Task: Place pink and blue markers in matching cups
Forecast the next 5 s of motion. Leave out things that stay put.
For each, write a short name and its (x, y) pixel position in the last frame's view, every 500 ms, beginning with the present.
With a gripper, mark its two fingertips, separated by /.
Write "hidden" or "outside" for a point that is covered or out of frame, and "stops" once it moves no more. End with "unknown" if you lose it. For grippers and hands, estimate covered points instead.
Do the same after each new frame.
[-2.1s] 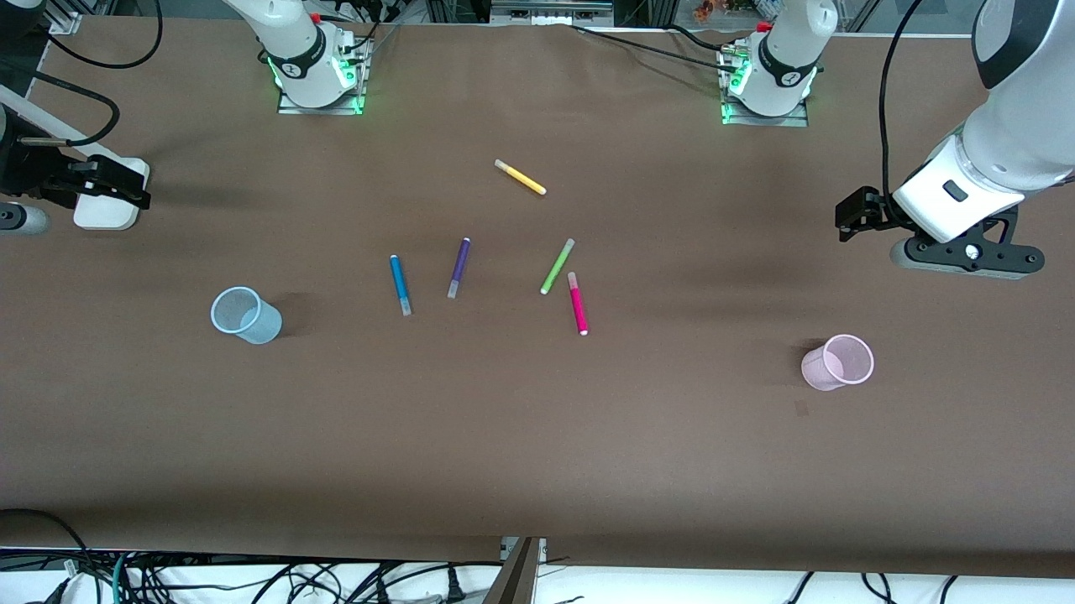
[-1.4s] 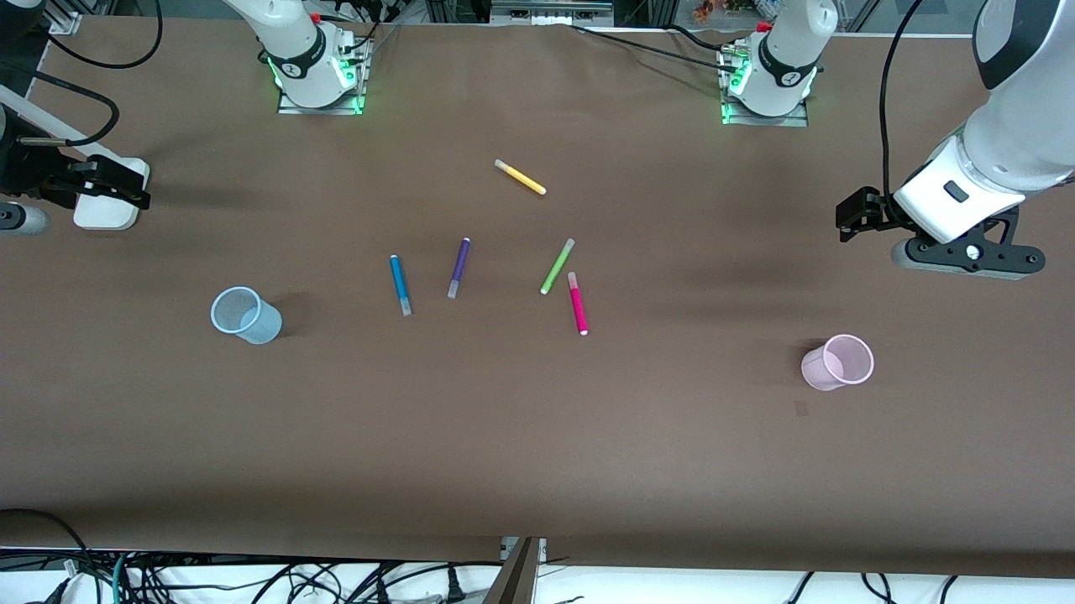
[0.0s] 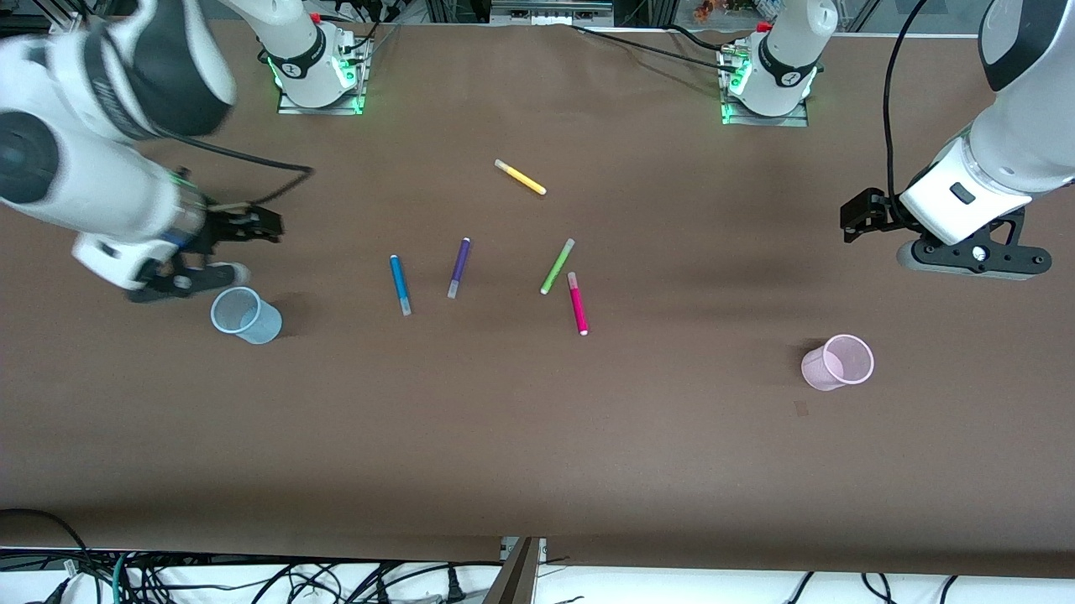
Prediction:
blue marker: (400, 285) (400, 285) (400, 285) (400, 285) (400, 285) (392, 287) (373, 291) (354, 296) (294, 314) (261, 312) (252, 307)
robot's left gripper: (848, 236)/(919, 243) (848, 236)/(919, 243) (848, 236)/(919, 243) (848, 236)/(919, 243) (848, 236)/(919, 243) (848, 236)/(919, 243) (848, 236)/(918, 243) (820, 231)/(889, 238) (717, 225)/(781, 225) (617, 255)/(672, 255) (576, 292)/(624, 290)
robot's right gripper: (216, 250)/(276, 238) (302, 300)/(354, 284) (350, 324)/(396, 308) (368, 318)/(411, 303) (381, 319)/(413, 308) (395, 316)/(402, 313) (398, 322)/(405, 319) (375, 327)/(382, 323) (319, 340)/(325, 334) (286, 337)/(290, 329) (263, 319)/(265, 311)

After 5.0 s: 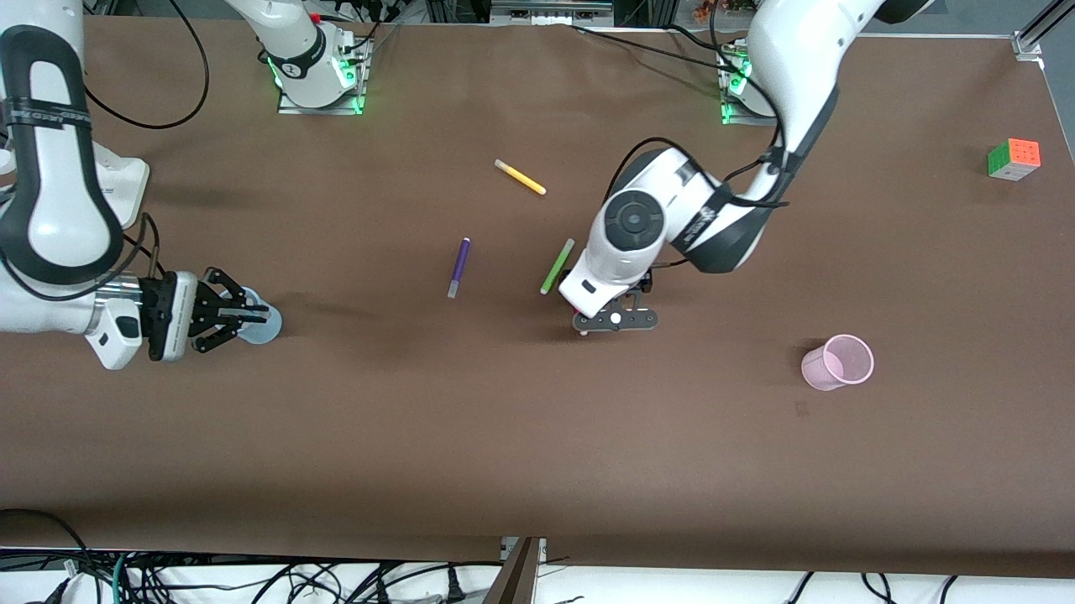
pink marker: (578, 304) hidden hidden hidden (628, 327) (686, 331) (778, 333) (844, 331) (849, 327) (841, 327) (839, 331)
robot's left gripper: (576, 292)/(624, 290) (564, 303)/(609, 300) (565, 312)/(595, 307) (577, 312)/(585, 311) (593, 328)/(601, 325) (682, 340)/(688, 333) (822, 347)/(824, 339) (842, 344)/(842, 336) (852, 340)/(850, 333) (842, 339)/(840, 333) (841, 340)/(839, 335)
robot's right gripper: (263, 319)/(265, 311) (250, 311)/(250, 303) (251, 308)/(251, 300) (247, 305)/(247, 297) (247, 311)/(247, 292) (207, 338)/(218, 290) (175, 324)/(205, 284) (184, 271)/(241, 258) (174, 249)/(235, 241) (86, 208)/(153, 206) (89, 173)/(153, 173)

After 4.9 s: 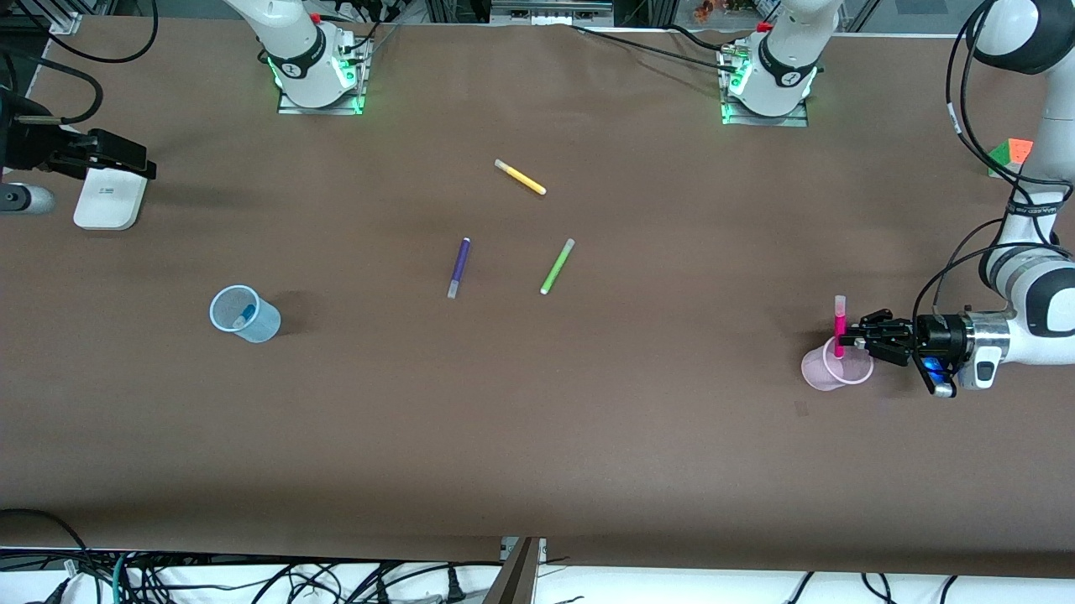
pink marker: (840, 327) (836, 349) (838, 351) (843, 346) (836, 353) stops
robot's left gripper: (840, 339)/(838, 334) (848, 345)/(843, 334) (863, 356)/(849, 327) (864, 357)/(850, 327) (875, 369)/(860, 334) (905, 378)/(887, 335) (885, 314)/(893, 272) (786, 254)/(838, 227) (763, 237)/(828, 226) (795, 222)/(860, 214) (807, 221)/(873, 214)
robot's right gripper: (87, 173)/(151, 173) (84, 178)/(152, 178) (85, 179)/(153, 179) (78, 188)/(146, 189) (81, 190)/(150, 190) stops

